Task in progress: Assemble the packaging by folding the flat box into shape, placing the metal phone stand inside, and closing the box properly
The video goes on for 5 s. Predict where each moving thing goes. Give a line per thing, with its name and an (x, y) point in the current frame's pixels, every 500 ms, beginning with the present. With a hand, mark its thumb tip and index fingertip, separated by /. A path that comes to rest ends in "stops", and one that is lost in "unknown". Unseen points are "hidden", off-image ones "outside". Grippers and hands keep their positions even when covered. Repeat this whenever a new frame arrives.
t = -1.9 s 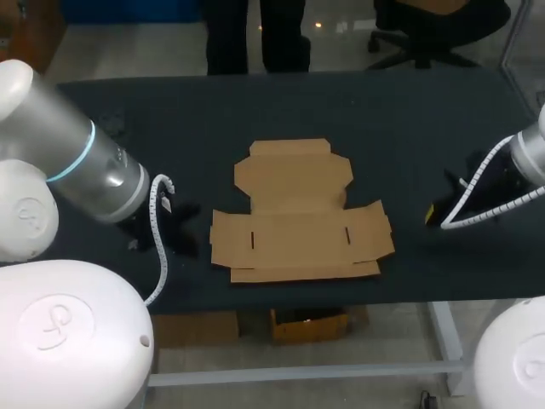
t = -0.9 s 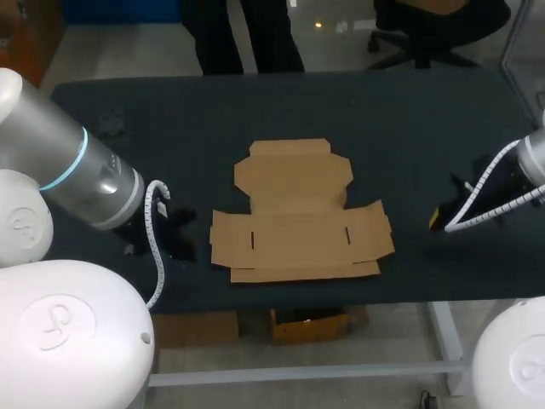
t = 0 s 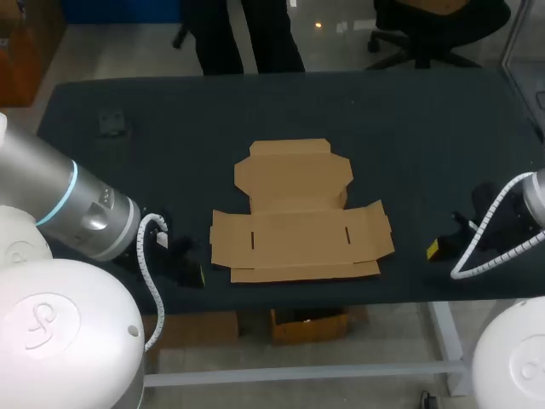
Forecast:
robot's left gripper: (197, 277) (202, 281) (208, 278) (209, 280) (213, 280) (220, 280) (220, 282) (221, 284) stops
robot's right gripper: (437, 255) (432, 262) (428, 268) (419, 269) (408, 264) (402, 265) (395, 269) (390, 273) (388, 273) (387, 270) (385, 269)

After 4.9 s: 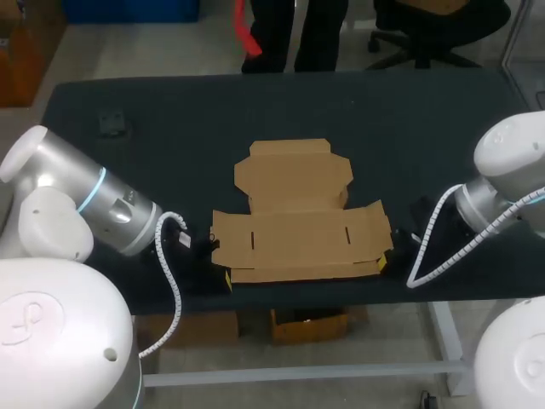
robot's left gripper: (225, 284) (225, 283) (229, 281) (230, 280) (233, 277) (233, 275) (231, 274) (236, 273) (239, 272) (240, 274) (245, 275)
robot's right gripper: (386, 269) (384, 267) (385, 264) (384, 264) (383, 263) (379, 263) (378, 263) (376, 262) (374, 262) stops

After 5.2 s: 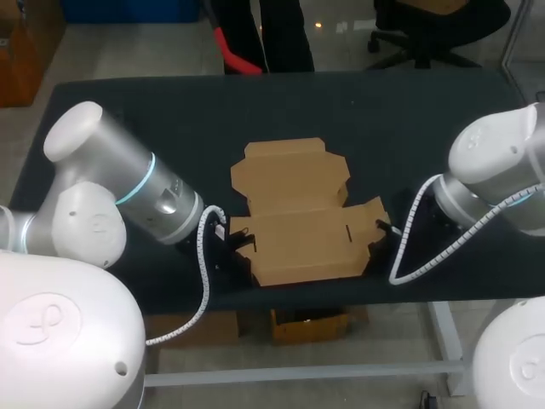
robot's left gripper: (247, 274) (249, 274) (249, 272) (252, 272) (255, 273) (257, 275) (259, 276) (260, 276) (262, 277) (266, 277) (269, 278)
robot's right gripper: (371, 262) (368, 263) (368, 264) (367, 264) (365, 263) (365, 264) (362, 264) (358, 264) (357, 266) stops

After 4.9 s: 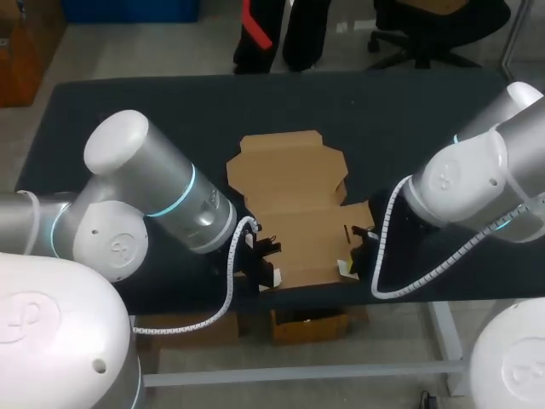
robot's left gripper: (268, 278) (269, 277) (266, 276) (250, 270) (234, 262) (213, 253) (195, 239) (185, 237) (187, 229) (186, 213) (187, 195)
robot's right gripper: (356, 268) (355, 271) (356, 270) (373, 262) (398, 253) (427, 238) (450, 224) (453, 221) (446, 211) (440, 188) (429, 174)

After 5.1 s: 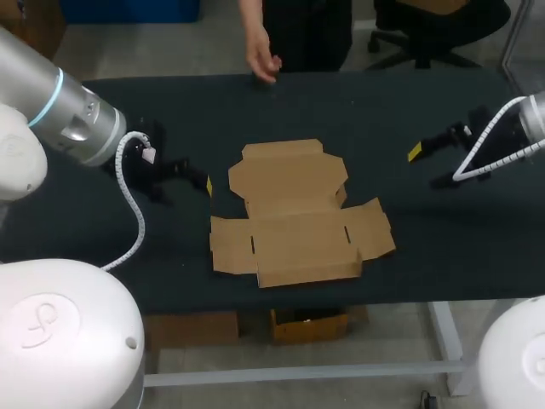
flat brown cardboard box: (299, 216) (300, 206) (301, 189) (302, 171) (303, 157) stops
human hand: (274, 69)/(274, 82) (290, 132)/(282, 135) outside outside outside outside outside outside outside outside outside
robot's left gripper: (187, 192) (189, 179) (192, 175) (193, 173) (194, 172) (195, 169) (198, 168) (205, 168) (209, 167) (209, 166) (216, 168)
robot's right gripper: (427, 171) (411, 162) (408, 161) (408, 161) (410, 156) (422, 159) (429, 163) (433, 164) (434, 164) (426, 155) (430, 159)

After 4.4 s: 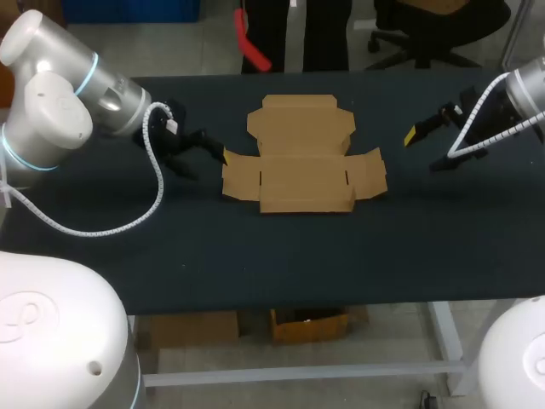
flat brown cardboard box: (303, 157) (303, 157) (304, 157) (304, 158) (305, 165) (307, 172) (306, 177) (306, 177) (306, 178) (306, 179) (307, 186)
robot's left gripper: (208, 166) (214, 166) (222, 171) (230, 173) (231, 178) (231, 188) (227, 195) (223, 182) (225, 179) (227, 185) (228, 192)
robot's right gripper: (425, 155) (430, 159) (432, 163) (436, 166) (438, 167) stops

